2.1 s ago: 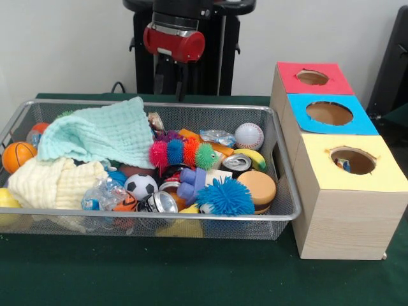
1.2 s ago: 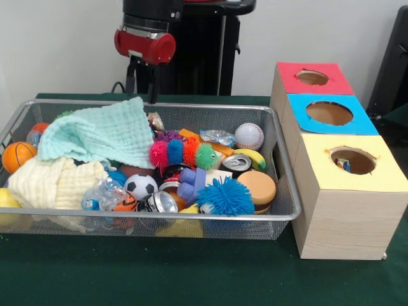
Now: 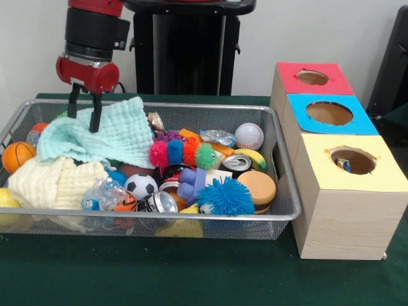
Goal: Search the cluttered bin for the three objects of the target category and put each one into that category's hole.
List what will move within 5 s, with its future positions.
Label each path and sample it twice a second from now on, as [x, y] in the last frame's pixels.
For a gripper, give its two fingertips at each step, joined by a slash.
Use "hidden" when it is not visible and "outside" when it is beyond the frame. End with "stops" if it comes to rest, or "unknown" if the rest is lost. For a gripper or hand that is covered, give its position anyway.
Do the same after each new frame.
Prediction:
mint green cloth: [100, 135] [97, 135] [94, 135] [92, 136] [96, 144] [111, 152] [138, 151] [165, 145] [184, 143] [207, 138] [228, 131]
gripper: [83, 132]/[66, 126] [77, 147]/[60, 140] [72, 155]/[65, 153] [69, 153]/[69, 153] [87, 158]/[87, 158] [125, 166]/[125, 166] [167, 158]/[167, 158] [191, 147]/[191, 147] [216, 132]/[216, 132] [237, 117]/[237, 117] [254, 105]/[254, 105]

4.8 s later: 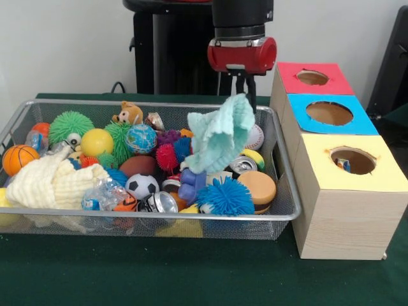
mint green cloth: [221, 133] [235, 129] [240, 137] [250, 156] stops
gripper: [243, 113]/[243, 113] [256, 103]/[256, 103] [260, 104]/[257, 103] [269, 104]/[247, 102] [248, 104]/[228, 102] [208, 102]/[189, 98] [166, 107]/[147, 102] [111, 112]/[92, 107] [71, 135]/[52, 129] [64, 175]/[45, 168] [73, 189]/[55, 183]

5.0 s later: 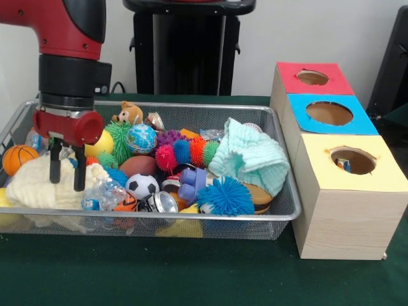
pale yellow cloth: [54, 187] [56, 186] [60, 186] [62, 188] [64, 185] [71, 176] [85, 164] [104, 151] [133, 135] [164, 128] [179, 124]
blue spiky toy: [107, 178] [107, 178] [109, 178] [110, 178] [111, 178] [116, 175] [123, 172] [126, 171] [119, 171] stops
gripper: [73, 189]/[55, 183] [80, 187]/[61, 182] [88, 190]/[70, 184] [92, 195]/[76, 191] [81, 193]/[80, 193] [91, 176]/[91, 176] [107, 160]/[107, 160] [120, 154]/[119, 154] [160, 142]/[159, 142] [202, 127]/[201, 127] [217, 117]/[216, 117]

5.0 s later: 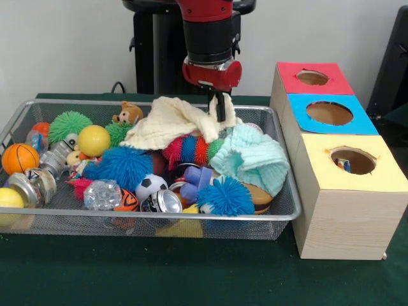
pale yellow cloth: [180, 124] [176, 128] stops
blue spiky toy: [121, 168] [113, 176] stops
gripper: [215, 118]/[214, 118] [234, 115]/[217, 111] [216, 112]/[199, 107] [180, 112]/[165, 106] [142, 117]/[128, 111] [103, 125]/[89, 117] [88, 140]/[71, 133] [101, 159]/[83, 152] [111, 175]/[91, 169] [105, 172]/[86, 166] [81, 165]/[63, 158]

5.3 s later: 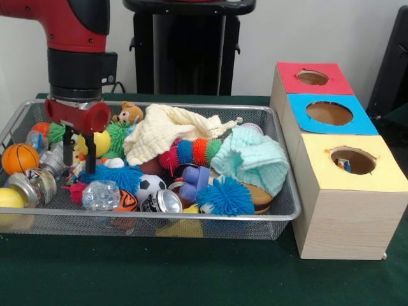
gripper: [83, 171]/[66, 165] [94, 174]/[78, 168] [93, 172]/[76, 166] [89, 169]/[72, 163] [94, 171]/[77, 164] [95, 176]/[78, 169] [94, 176]/[78, 168] [92, 174]/[75, 167] [85, 166]/[69, 158] [78, 174]/[63, 166] [76, 175]/[65, 169]

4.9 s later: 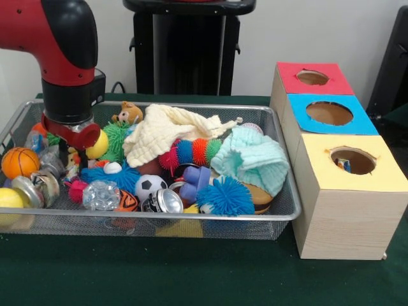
crumpled multicoloured wrapper: [78, 173] [76, 174] [76, 164] [73, 139] [95, 116] [135, 103] [186, 98] [222, 100] [250, 112] [273, 126] [288, 127]
gripper: [78, 175]/[63, 167] [68, 176]/[68, 176] [67, 166]/[67, 166] [60, 139]/[60, 139] [80, 112]/[80, 112] [123, 98]/[122, 98] [176, 95]/[176, 95] [212, 97]/[211, 97] [248, 111]/[248, 111] [262, 123]/[262, 123] [274, 124]/[274, 124]

